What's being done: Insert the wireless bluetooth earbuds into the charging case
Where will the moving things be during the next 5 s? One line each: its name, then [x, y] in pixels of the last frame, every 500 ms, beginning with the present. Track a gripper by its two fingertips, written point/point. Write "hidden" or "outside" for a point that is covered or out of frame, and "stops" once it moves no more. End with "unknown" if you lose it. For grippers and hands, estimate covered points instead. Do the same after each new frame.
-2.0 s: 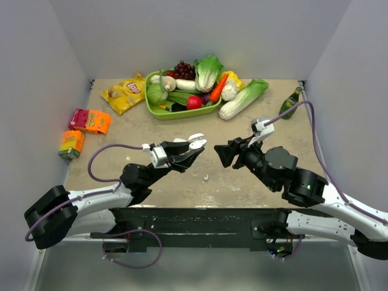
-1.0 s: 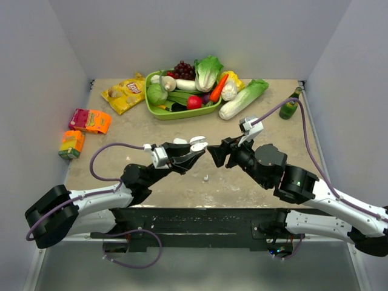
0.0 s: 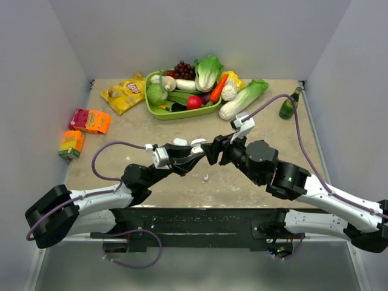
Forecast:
white charging case: [199, 146] [198, 147] [200, 149] [201, 149] [201, 149] [180, 156] [163, 165] stops
white earbud: [206, 178] [206, 178] [206, 178] [206, 178] [206, 178] [206, 178] [206, 178] hidden hidden [207, 170] hidden
white earbud: hidden [204, 148] [205, 150] [206, 150] [204, 151] [184, 159] [168, 167] stops
robot's left gripper: [202, 146]/[205, 152] [201, 147]/[204, 153] [203, 149]/[206, 156] [204, 149]/[206, 155] [204, 149]/[207, 155] [186, 155]/[189, 161] [169, 164]/[171, 171] stops
robot's right gripper: [202, 144]/[216, 137] [218, 139]/[221, 138] [213, 146]/[215, 145] [211, 147]/[212, 147] [207, 150]/[213, 146] [215, 159]/[225, 156] [208, 178]/[209, 177] [204, 182]/[204, 182] [209, 175]/[209, 175] [208, 171]/[212, 170] [206, 167]/[214, 165]

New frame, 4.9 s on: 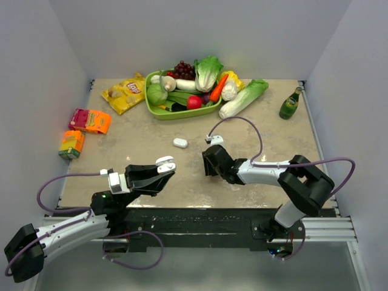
robot's right gripper: [206, 167]/[213, 165] [208, 167]/[212, 166] [206, 170]/[206, 170] [211, 167]/[211, 167] [210, 162]/[210, 162] [211, 158]/[213, 158] [210, 156]/[213, 156] [200, 150]/[210, 148] [198, 154]/[207, 151] [200, 156]/[210, 153] [200, 157]/[209, 154]

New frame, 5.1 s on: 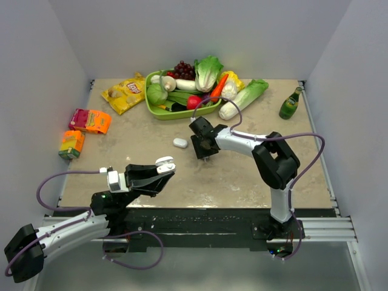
white charging case: [165, 164] [166, 165] [164, 165] [164, 165] [165, 165] [167, 164] [179, 153] [194, 141] [198, 136] [198, 133] [198, 131]
white earbud: [206, 158] [206, 158] [206, 158] [206, 158] [206, 158] hidden [219, 124] [210, 130] [203, 132] [202, 131] [201, 129]
white earbud: [170, 167] [170, 167] [169, 167] [169, 167] [169, 167] [172, 166] [184, 155] [199, 143] hidden hidden hidden
robot's left gripper: [171, 164]/[173, 171] [172, 164]/[174, 171] [171, 164]/[173, 171] [171, 164]/[173, 171] [171, 164]/[173, 171] [172, 163]/[174, 170] [182, 152]/[186, 158] [199, 140]/[202, 146] [202, 135]/[206, 141] [203, 134]/[206, 140] [203, 131]/[206, 137]
robot's right gripper: [201, 157]/[209, 154] [202, 159]/[210, 157] [201, 158]/[210, 156] [204, 158]/[208, 156] [205, 157]/[207, 156] [208, 148]/[211, 147] [218, 124]/[220, 122] [207, 131]/[210, 129] [202, 131]/[204, 129] stops

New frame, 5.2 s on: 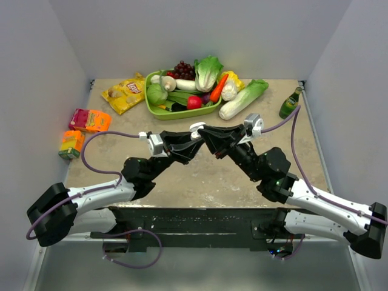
white charging case: [198, 131] [199, 131] [199, 131] [198, 130] [198, 130] [197, 130] [197, 130] [197, 130] [197, 129] [195, 129] [193, 140]
white earbud: [201, 128] [199, 128] [198, 128] [199, 127] [197, 128] [197, 128] [197, 128] [196, 130] [195, 132] [192, 133] [190, 143]
white earbud: hidden hidden hidden hidden hidden hidden hidden hidden [202, 130] [200, 130] [197, 141]
robot's left gripper: [203, 131]/[206, 136] [203, 131]/[206, 136] [203, 131]/[206, 136] [202, 130]/[206, 135] [202, 130]/[206, 135] [201, 130]/[205, 135] [201, 130]/[205, 135] [201, 130]/[205, 135] [201, 130]/[205, 135] [198, 128]/[202, 133] [196, 141]/[199, 147]
robot's right gripper: [199, 128]/[202, 126] [196, 129]/[198, 127] [196, 129]/[199, 127] [198, 129]/[200, 127] [195, 129]/[197, 127] [196, 129]/[199, 127] [196, 129]/[199, 127] [195, 131]/[198, 128] [191, 134]/[199, 128] [205, 126]/[215, 120] [217, 123]/[221, 122]

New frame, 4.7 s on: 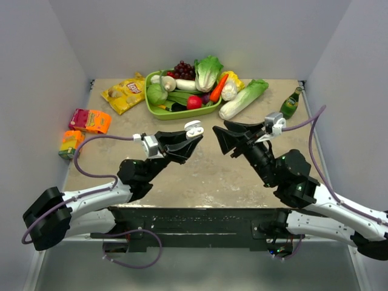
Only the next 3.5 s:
white charging case: [194, 129] [192, 150] [193, 158] [191, 156] [194, 148] [202, 147] [201, 152] [201, 153]
white earbud: [191, 133] [188, 153] [189, 161] hidden hidden hidden hidden hidden
white earbud: [198, 130] [196, 152] [196, 160] hidden hidden hidden hidden hidden
robot's left gripper: [197, 129]/[201, 135] [194, 152]/[197, 159] [196, 158]/[198, 165] [195, 155]/[198, 162] [194, 154]/[198, 156] [202, 148]/[206, 149] [196, 154]/[205, 154] [164, 154]/[182, 150]
robot's right gripper: [214, 125]/[224, 120] [205, 127]/[212, 124] [195, 138]/[201, 134] [190, 143]/[197, 138] [216, 141]/[228, 138] [211, 156]/[223, 152] [212, 156]/[224, 152] [215, 159]/[227, 155]

